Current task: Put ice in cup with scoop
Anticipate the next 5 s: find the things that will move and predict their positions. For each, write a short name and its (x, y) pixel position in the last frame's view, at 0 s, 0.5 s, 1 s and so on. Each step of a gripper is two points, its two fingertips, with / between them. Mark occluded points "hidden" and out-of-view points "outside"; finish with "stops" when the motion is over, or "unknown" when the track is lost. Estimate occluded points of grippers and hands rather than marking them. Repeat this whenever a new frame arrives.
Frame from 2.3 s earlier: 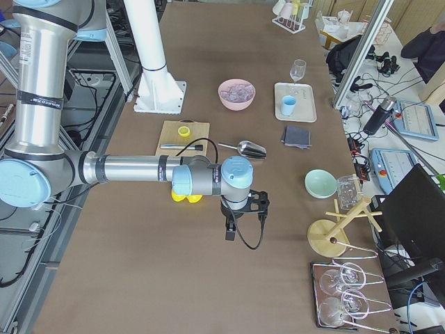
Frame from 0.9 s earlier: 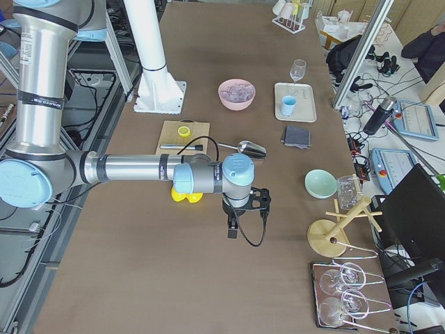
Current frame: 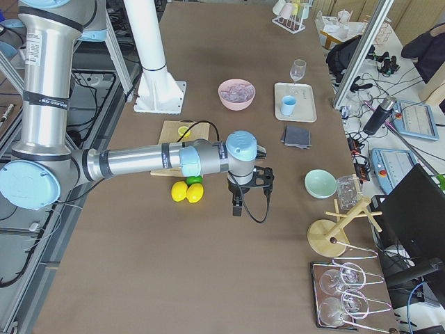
metal ice scoop: (248, 149) (248, 149) (248, 149) (248, 149) (248, 149) (247, 148) (247, 147) (247, 145) (250, 140) (253, 135) (255, 133)
robot's left gripper: outside/(246, 3) (252, 2)/(249, 7) (254, 9)/(248, 14) (249, 18)/(241, 23) (245, 29)/(235, 33) (244, 34)/(232, 38) (235, 43)/(222, 45) (234, 54)/(221, 56) (233, 65)/(220, 66) (235, 73)/(221, 74) (239, 80)/(225, 81)
robot's right gripper: (239, 187)/(237, 209) (241, 160)/(238, 179) (238, 141)/(234, 157) (231, 138)/(228, 152) (227, 139)/(223, 153) (224, 142)/(221, 155) (223, 145)/(221, 154) (222, 147)/(221, 150) (222, 145)/(222, 147) (228, 137)/(228, 140) (241, 144)/(243, 147)

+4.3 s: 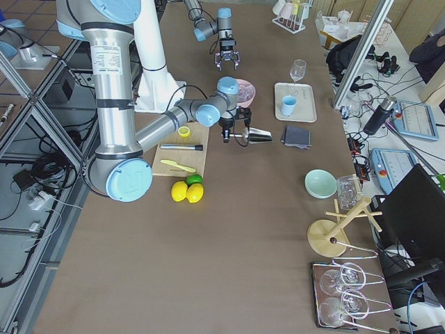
metal ice scoop: (252, 136) (254, 134) (257, 132) (255, 128) (247, 121) (239, 113) (237, 104) (237, 97) (237, 95) stops
robot's left gripper: (234, 69)/(220, 70) (237, 77)/(223, 78) (240, 81)/(226, 82) (240, 82)/(226, 83) (242, 82)/(228, 84) (243, 84)/(229, 86) (242, 83)/(227, 85) (240, 83)/(226, 85) stops
robot's right gripper: (225, 141)/(225, 144) (235, 140)/(236, 142) (243, 146)/(246, 149) (238, 146)/(241, 148) (236, 140)/(240, 142) (230, 134)/(234, 135) (225, 123)/(229, 124) (228, 110)/(232, 111) (230, 99)/(234, 101) (231, 96)/(235, 98) (230, 94)/(233, 96)

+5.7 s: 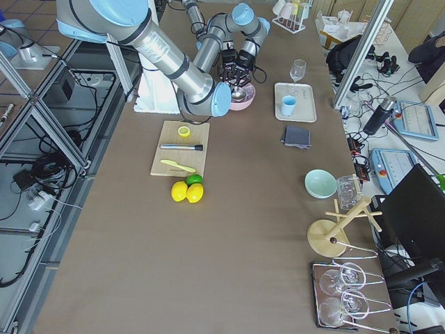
metal ice scoop: (237, 90) (235, 91) (233, 91) (232, 91) (232, 92) (232, 93) (232, 94) (232, 95) stops
robot's right gripper: (226, 92)/(230, 94) (222, 93)/(226, 94) (219, 93)/(222, 95) (220, 96)/(223, 97) (222, 100)/(225, 101) (221, 105)/(224, 106) (222, 108)/(226, 109) (223, 111)/(226, 112) (224, 113)/(227, 113) (225, 114)/(228, 115) (226, 118)/(229, 118)

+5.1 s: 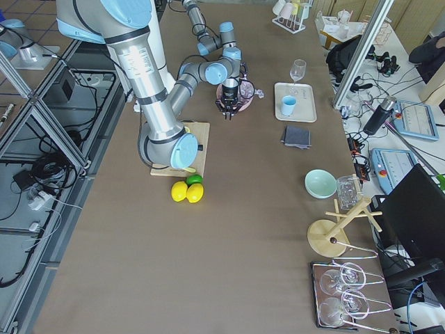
metal ice scoop: (232, 99) (232, 99) (233, 98) (233, 97) (233, 95) (233, 92) (243, 94) (252, 96) (260, 96) (268, 97) (271, 95)
robot's left gripper: (243, 83)/(229, 86) (244, 82)/(230, 85) (244, 82)/(230, 85) (244, 82)/(230, 85) (244, 82)/(230, 85) (244, 82)/(230, 85) (244, 82)/(230, 85) (246, 80)/(232, 83) (248, 76)/(234, 80) (251, 68)/(238, 72) (254, 50)/(242, 53)
robot's right gripper: (226, 118)/(229, 119) (226, 118)/(230, 118) (224, 118)/(227, 119) (221, 117)/(224, 117) (218, 112)/(221, 113) (217, 108)/(221, 108) (224, 106)/(228, 107) (234, 111)/(237, 113) (236, 111)/(239, 113) (240, 106)/(242, 109) (247, 95)/(248, 98)

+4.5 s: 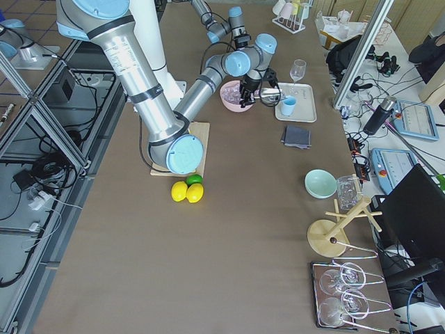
metal ice scoop: (268, 97) (271, 94) (274, 92) (276, 89) (271, 85) (269, 84) (268, 83) (267, 83) (265, 84) (259, 90) (254, 103)
robot's left gripper: (252, 67)/(239, 71) (254, 48)/(242, 52) (251, 31)/(242, 35) (251, 18)/(243, 24) (247, 13)/(242, 20) (246, 13)/(241, 19) (243, 11)/(239, 17) (240, 10)/(238, 15) (241, 4)/(242, 9) (241, 0)/(242, 6) outside/(240, 2)
robot's right gripper: (241, 105)/(242, 108) (248, 94)/(248, 96) (251, 90)/(252, 93) (247, 88)/(247, 91) (245, 81)/(245, 83) (243, 79)/(243, 82) (242, 77)/(242, 80) (243, 76)/(243, 79) (241, 77)/(241, 80) (231, 88)/(231, 91) (225, 103)/(225, 106)

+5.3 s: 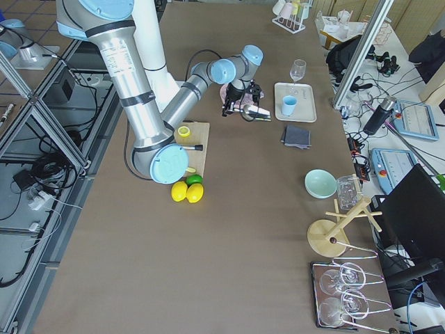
metal ice scoop: (251, 112) (249, 124) (248, 137) (247, 142) stops
robot's right gripper: (223, 119)/(223, 122) (221, 136)/(221, 139) (220, 142)/(220, 145) (219, 143)/(219, 146) (219, 144)/(218, 147) (220, 145)/(220, 148) (220, 145)/(220, 148) (220, 141)/(220, 150) (220, 136)/(219, 151) (223, 133)/(222, 148) (227, 125)/(227, 141)

